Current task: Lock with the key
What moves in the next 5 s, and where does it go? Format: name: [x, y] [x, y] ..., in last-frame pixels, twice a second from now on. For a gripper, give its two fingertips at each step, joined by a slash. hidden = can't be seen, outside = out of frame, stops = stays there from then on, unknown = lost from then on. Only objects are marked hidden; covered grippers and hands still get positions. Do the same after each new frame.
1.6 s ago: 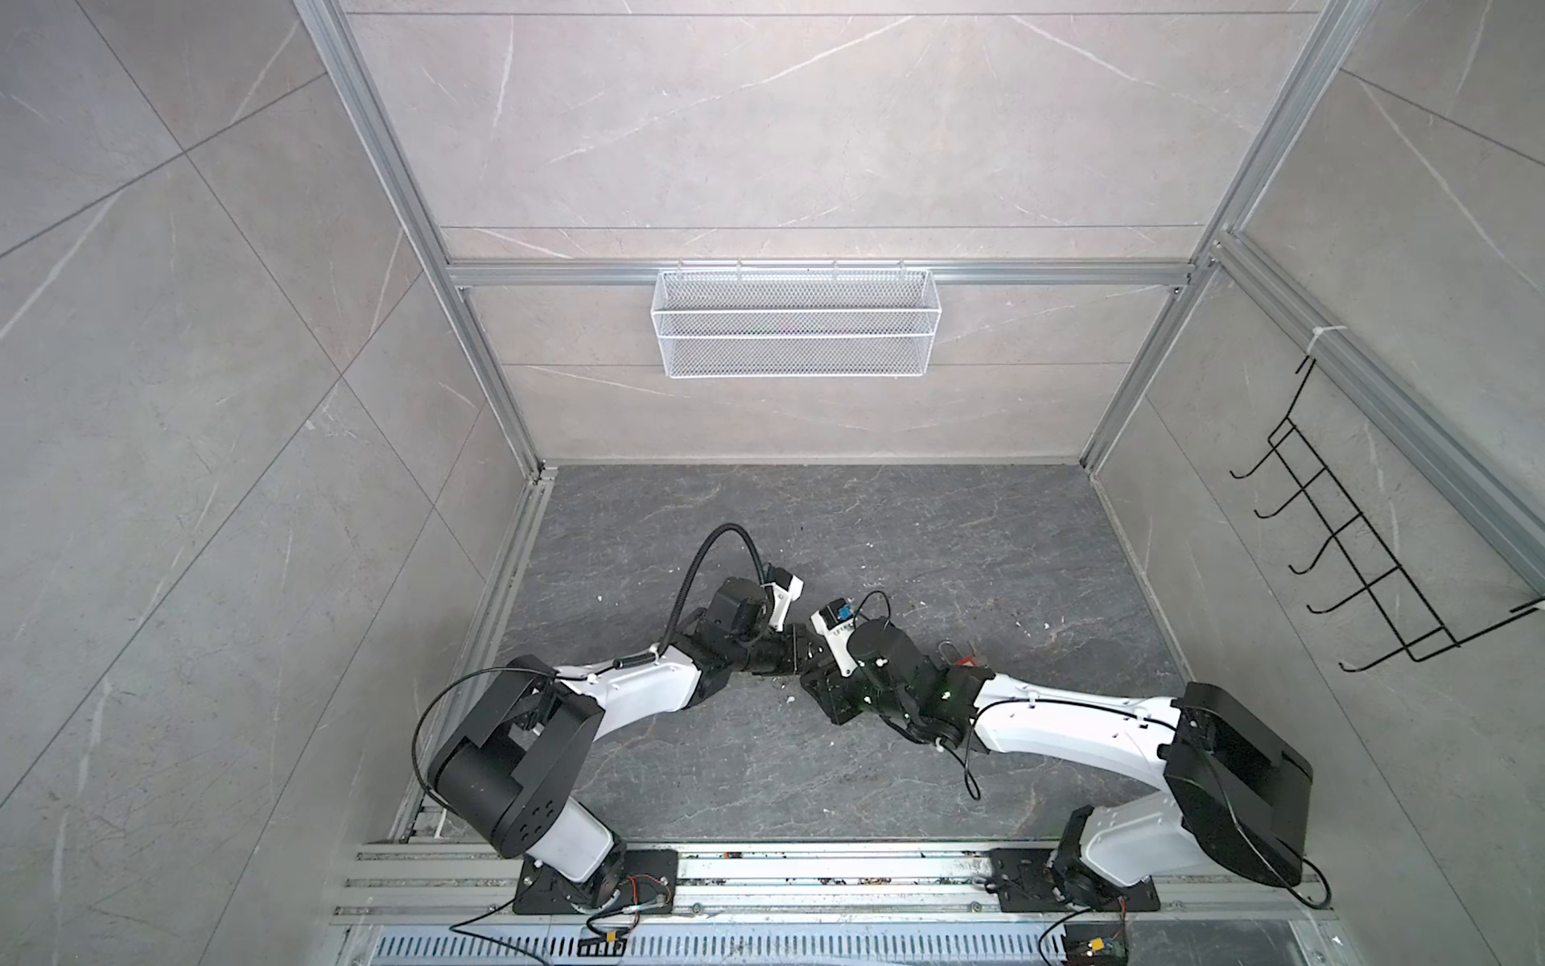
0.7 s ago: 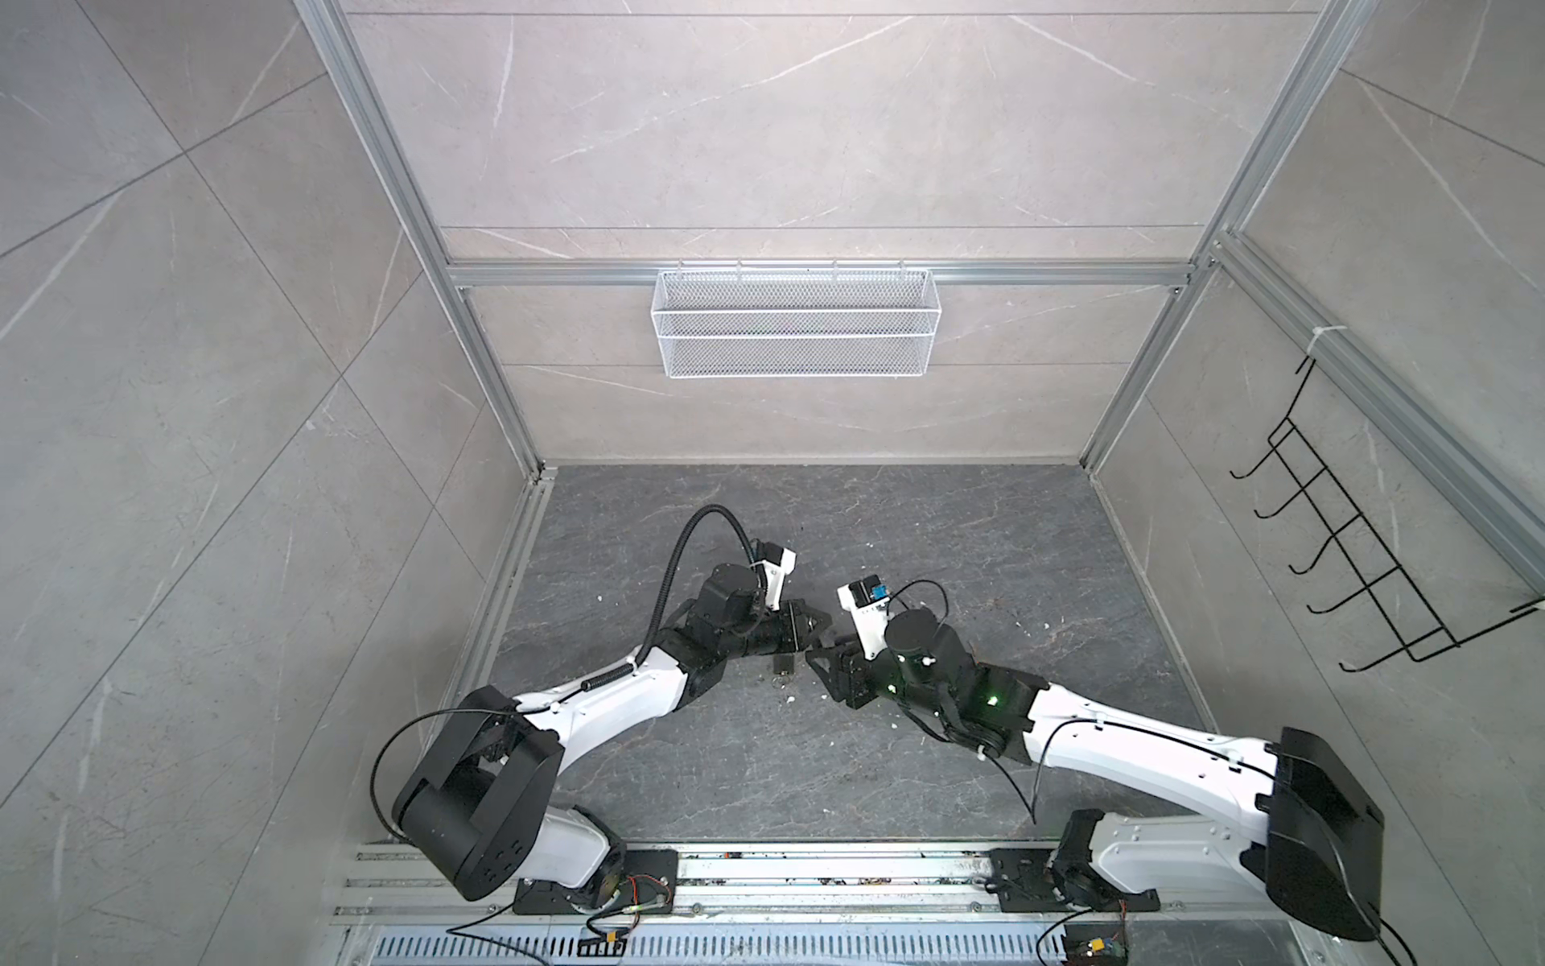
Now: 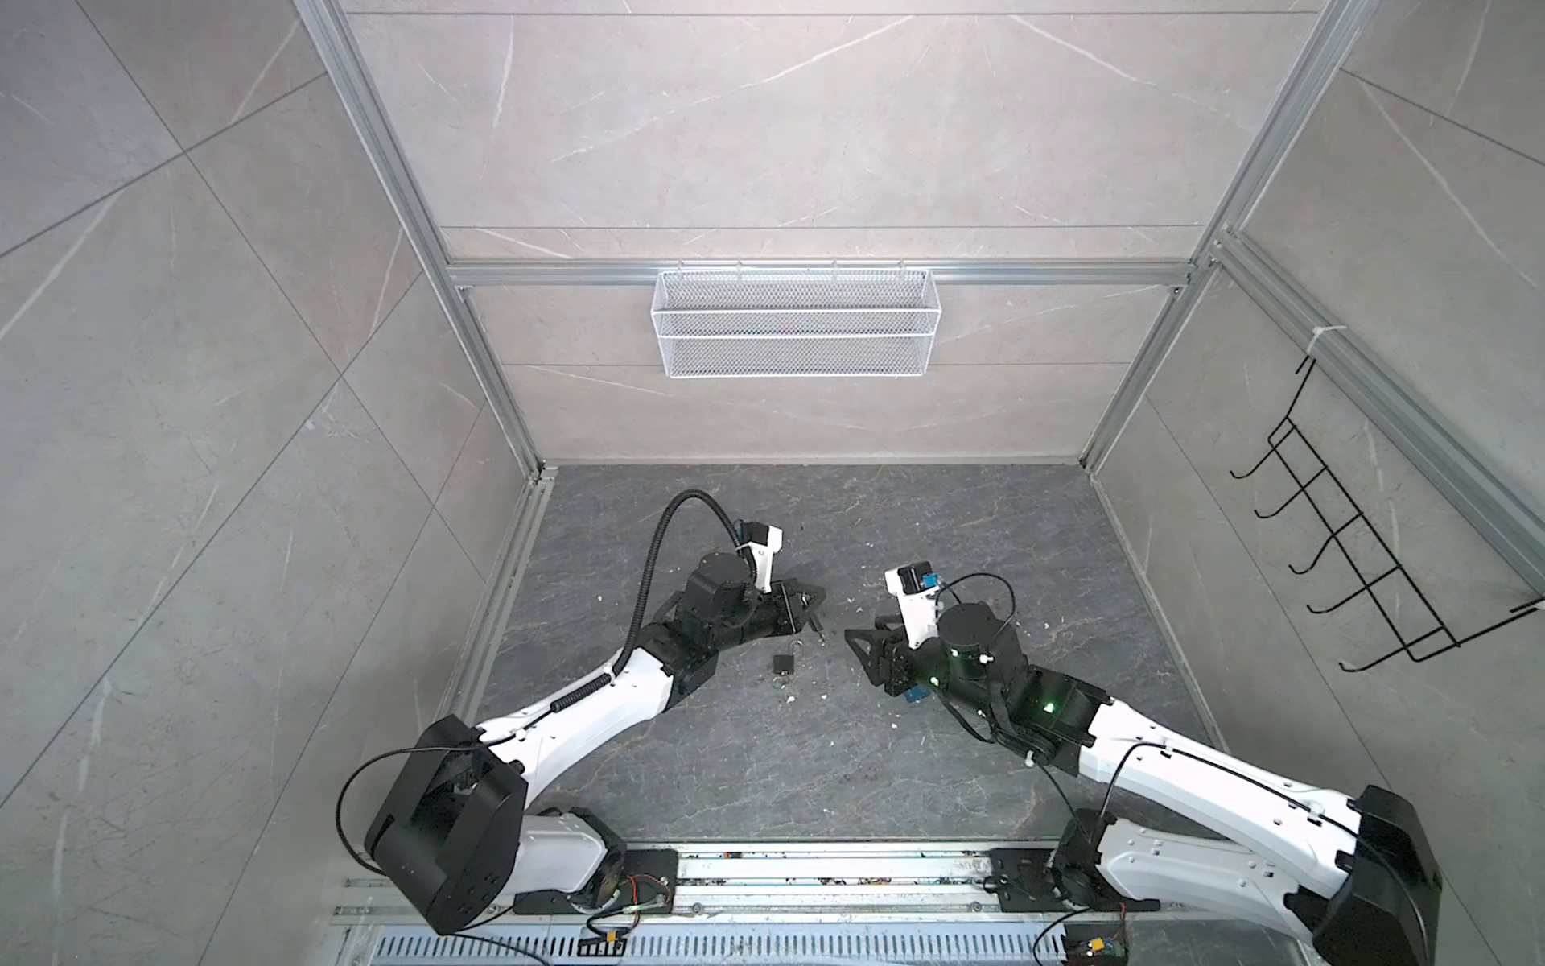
left gripper: [816, 599]/[811, 609] [811, 597]/[807, 606] [806, 594]/[804, 604] [805, 592]/[803, 602] [804, 589]/[802, 599] [805, 589]/[802, 602] [806, 589]/[802, 605] [804, 582]/[795, 602] [799, 565]/[780, 594] [800, 570]/[786, 599] [807, 579]/[804, 608]
right gripper: [845, 630]/[850, 642] [830, 625]/[834, 638] [816, 621]/[818, 633] [808, 614]/[810, 625] [804, 606]/[804, 616] [804, 609]/[804, 619] [804, 612]/[804, 622] [807, 616]/[806, 625] [814, 621]/[811, 630] [814, 630]/[811, 639] [807, 641]/[805, 651]

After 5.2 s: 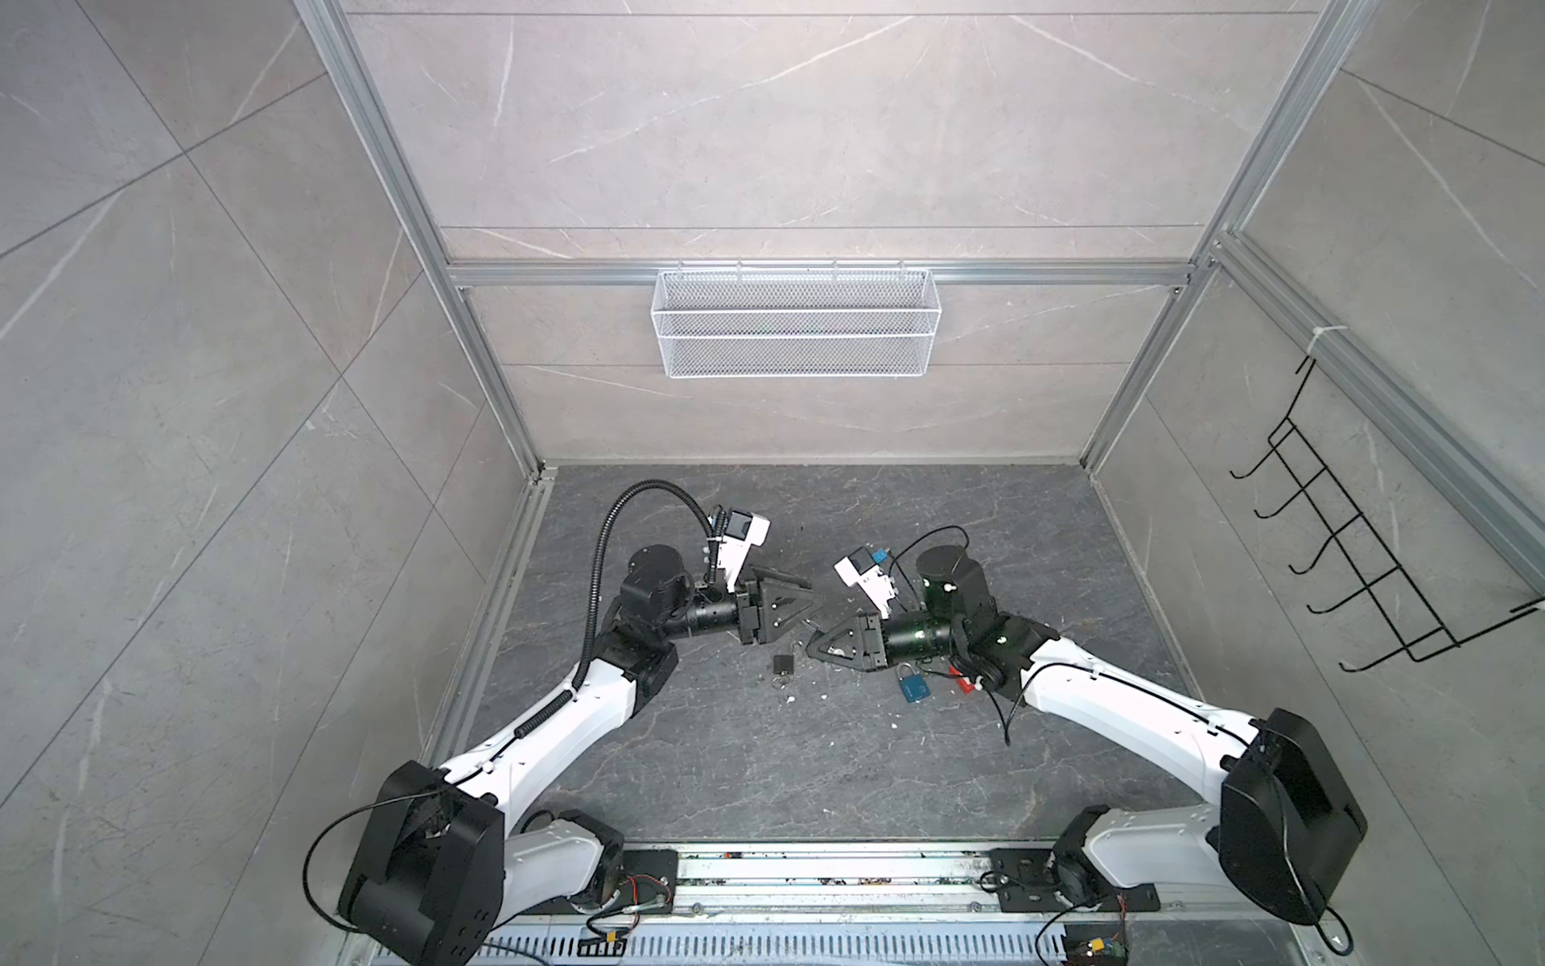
black padlock with key: [811, 635] [815, 633] [823, 633] [825, 630] [828, 630] [830, 624] stops
left gripper: [811, 584]/[809, 613] [830, 600]/[824, 623] [829, 602]/[821, 625] [837, 606]/[827, 625] [838, 613]/[828, 628] [844, 609]/[834, 624] [845, 603]/[835, 619] [841, 599]/[831, 616] [833, 602]/[824, 618] [826, 604]/[821, 617] [820, 606]/[817, 616]
right gripper: [806, 642]/[804, 652] [810, 637]/[810, 646] [818, 637]/[818, 647] [823, 635]/[823, 645] [828, 635]/[828, 645] [834, 627]/[832, 637] [845, 620]/[844, 629] stops

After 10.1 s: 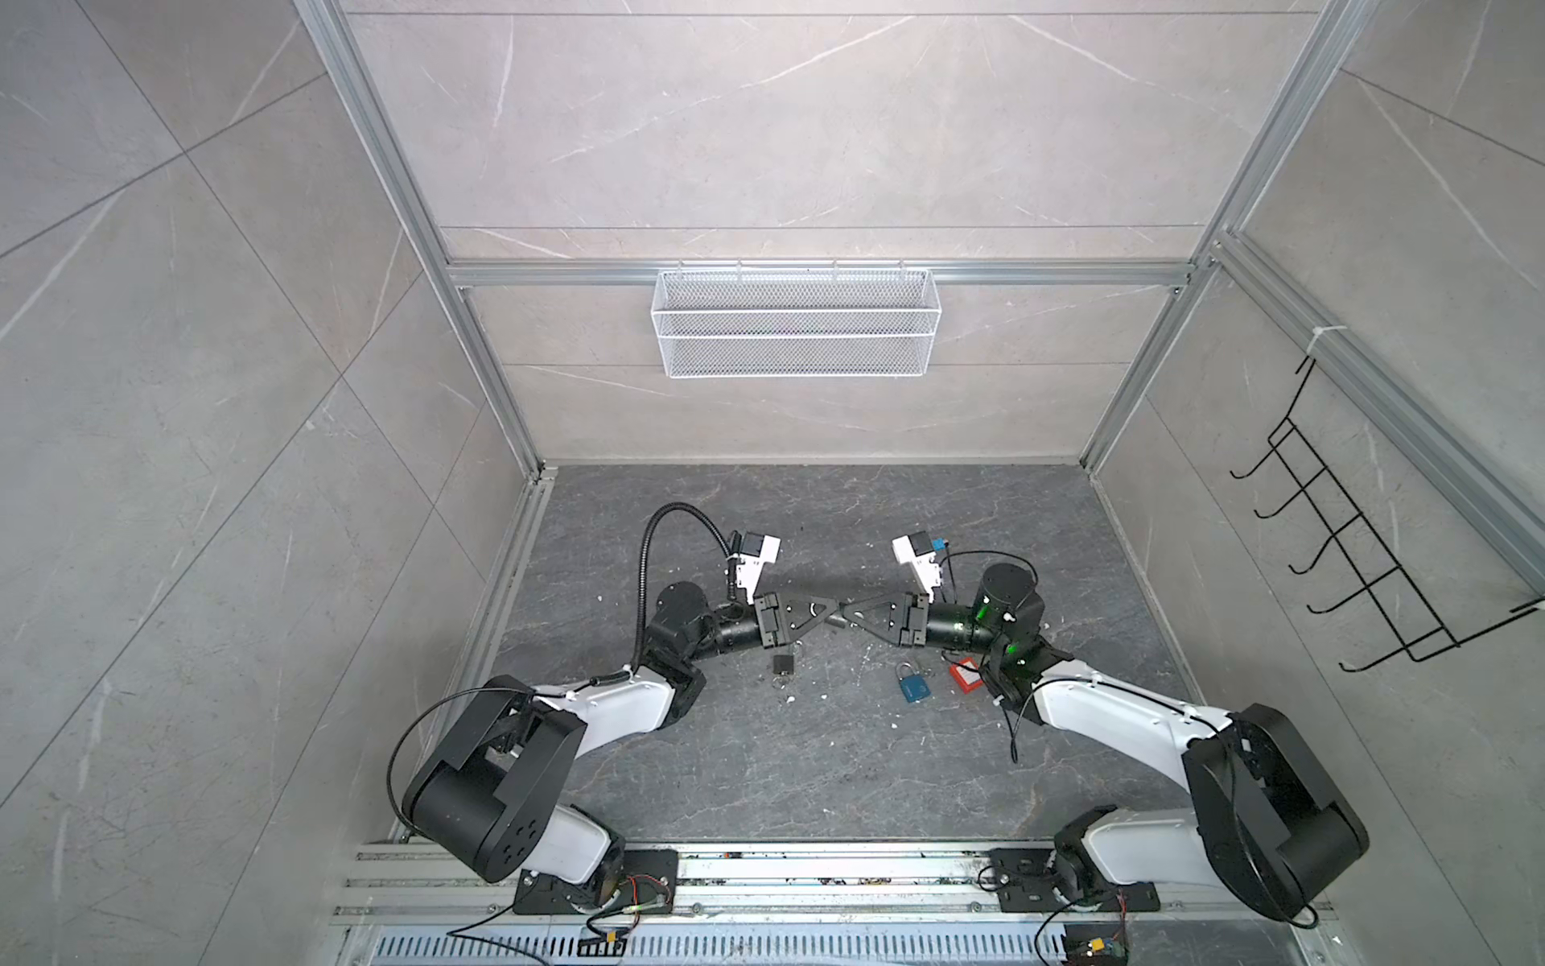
black padlock with key: [833, 611] [833, 611] [830, 609] [834, 609] [837, 609] [834, 607] [817, 600] [838, 632] [839, 665] [840, 677] [850, 682]
left gripper: [828, 604]/[826, 613] [835, 604]/[833, 613] [835, 601]/[833, 613] [841, 601]/[838, 612] [844, 601]/[840, 613] [841, 600]/[837, 612] [822, 593]/[819, 603] [843, 625]/[837, 632] [843, 660]/[834, 665] [844, 672]/[835, 677] [856, 677]/[844, 682]
right gripper: [842, 606]/[842, 616] [842, 606]/[842, 616] [840, 606]/[840, 616] [845, 606]/[845, 616] [851, 609]/[851, 619] [854, 612]/[854, 622] [863, 617]/[863, 627] [883, 627]/[883, 634] [894, 638]/[894, 645] [878, 655]/[880, 663] [871, 666]/[873, 673]

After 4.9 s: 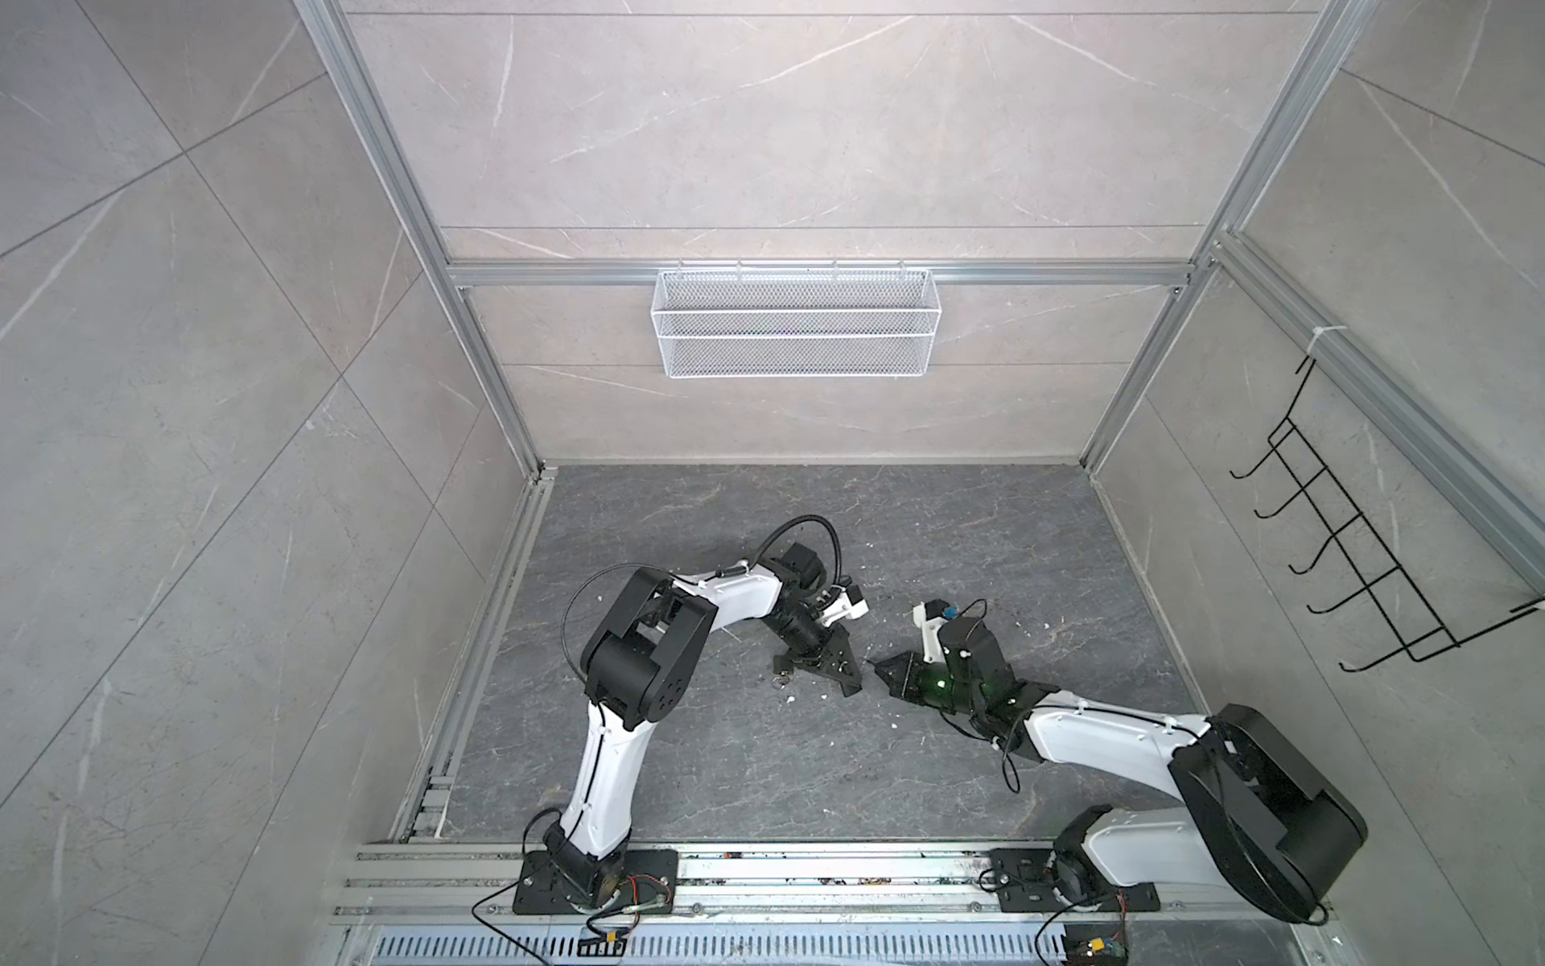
left gripper: [855, 676]/[845, 681] [864, 679]/[842, 686] [876, 663]/[855, 672] [848, 613]/[834, 630] [796, 644]/[786, 667] [771, 662]/[765, 688] [756, 661]/[750, 689] [746, 660]/[740, 688] [743, 663]/[738, 690] [743, 662]/[738, 691] [758, 653]/[755, 682]
right gripper: [872, 664]/[874, 671] [869, 671]/[872, 679] [867, 671]/[869, 679] [859, 652]/[861, 663] [818, 649]/[823, 663] [782, 653]/[788, 674] [760, 653]/[772, 678] [745, 653]/[760, 680] [736, 655]/[751, 682] [745, 663]/[760, 692] [769, 669]/[781, 699]

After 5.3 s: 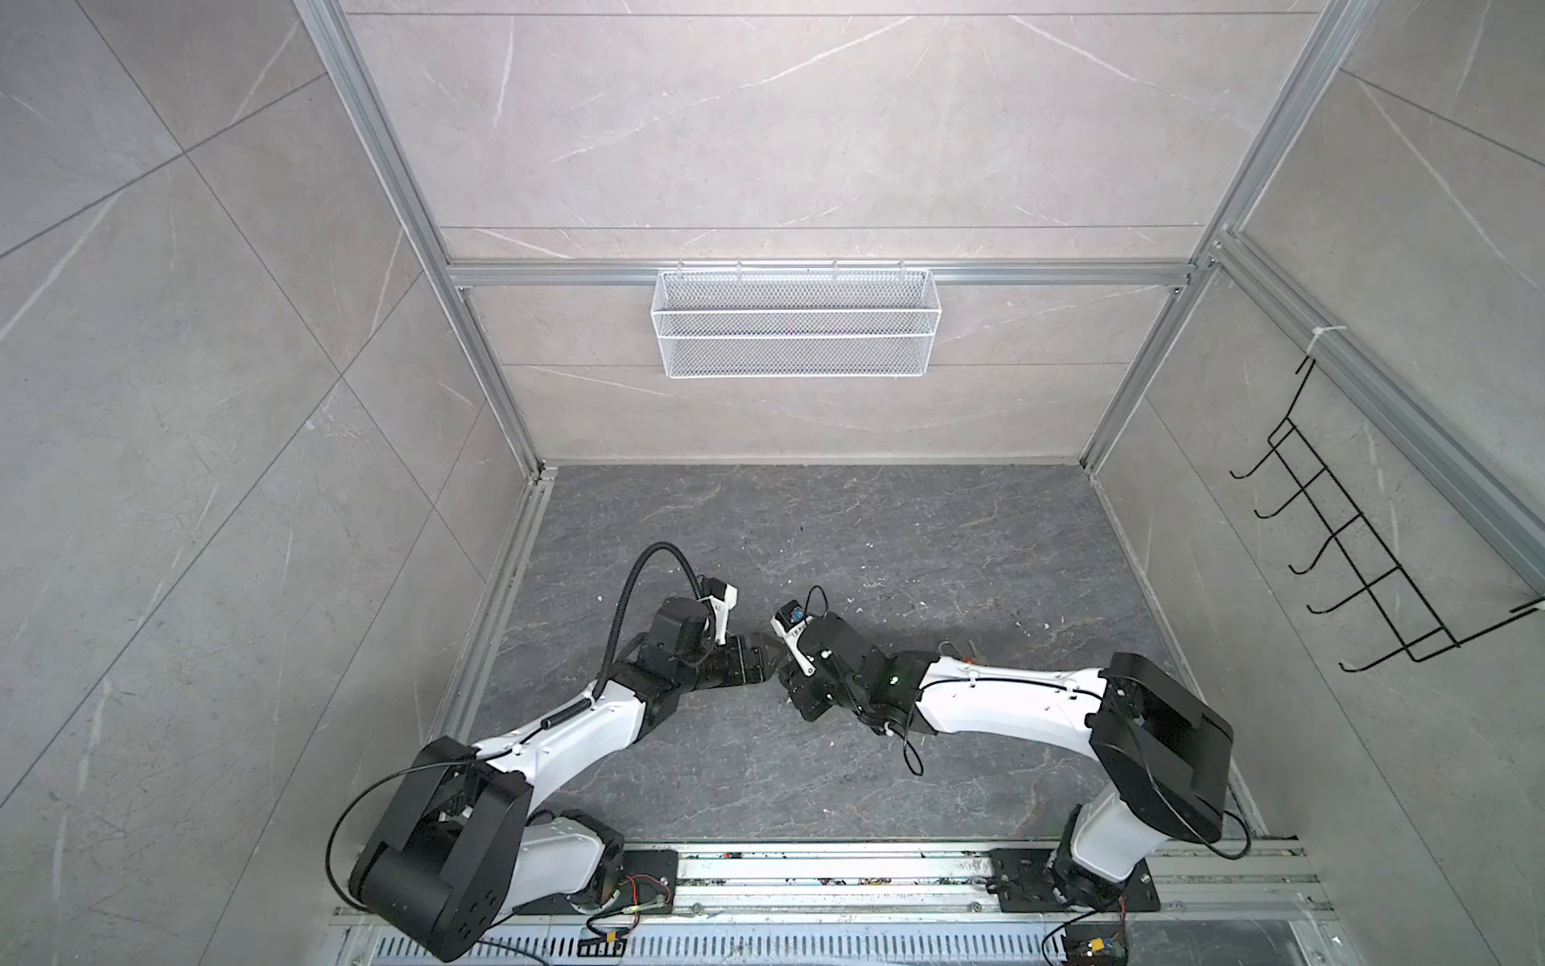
small black padlock with key: hidden hidden hidden hidden hidden [782, 652] [774, 641] [760, 623] stops
left gripper: [777, 645]/[775, 671] [786, 645]/[784, 668] [788, 647]/[786, 666] [786, 651]/[785, 665] [785, 651]/[785, 660] [783, 644]/[783, 653] [772, 630]/[771, 640] [756, 613]/[753, 623] stops
right gripper: [777, 667]/[789, 693] [773, 663]/[783, 687] [769, 661]/[778, 682] [768, 660]/[776, 680] [768, 657]/[775, 676] [778, 647]/[784, 665] [780, 641]/[785, 657] [772, 640]/[777, 652] [763, 627]/[765, 641] stops

